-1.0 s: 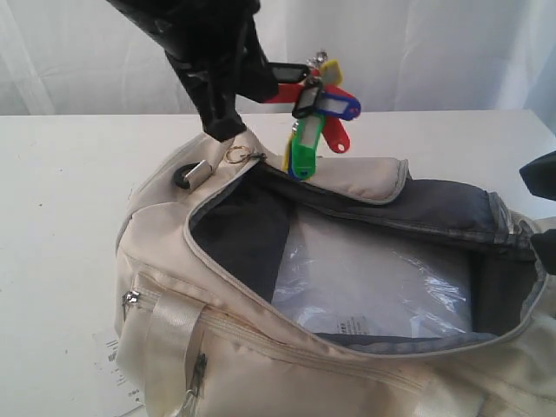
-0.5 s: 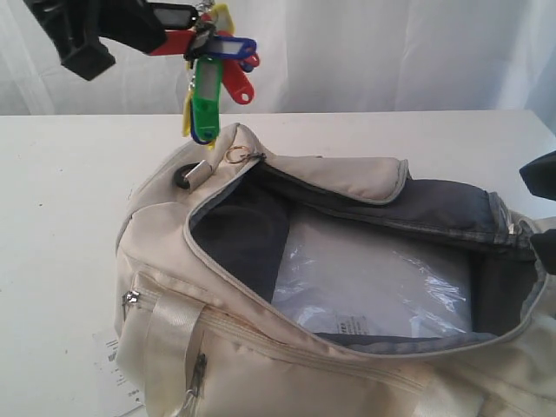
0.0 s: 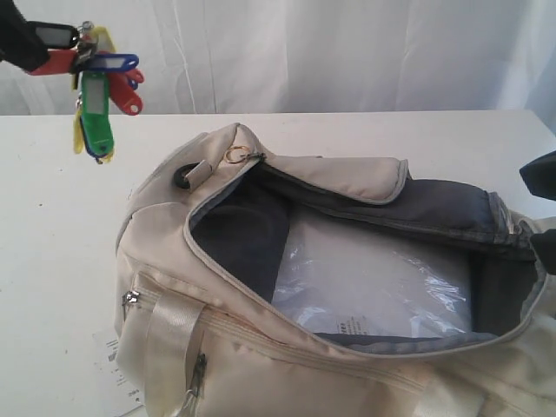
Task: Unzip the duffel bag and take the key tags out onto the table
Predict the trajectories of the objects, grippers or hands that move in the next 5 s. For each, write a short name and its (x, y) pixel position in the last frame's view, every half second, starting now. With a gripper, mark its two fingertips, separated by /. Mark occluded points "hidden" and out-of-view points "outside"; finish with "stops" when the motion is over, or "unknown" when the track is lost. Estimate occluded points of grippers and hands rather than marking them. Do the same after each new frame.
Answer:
colorful key tag bunch: (90, 85) (82, 215) (87, 290) (90, 285) (87, 282) stops
robot's left gripper: (36, 56)/(40, 61) (35, 197)/(40, 201) (59, 273)/(63, 277) (86, 284)/(91, 287) (72, 298)/(99, 313) (11, 219)/(45, 235) outside outside outside outside outside
robot's right gripper: (533, 178)/(533, 178) (533, 178)/(533, 178) (533, 178)/(533, 178) (533, 178)/(533, 178) (533, 178)/(533, 178) (533, 178)/(533, 178) (554, 236)/(554, 236) outside stops

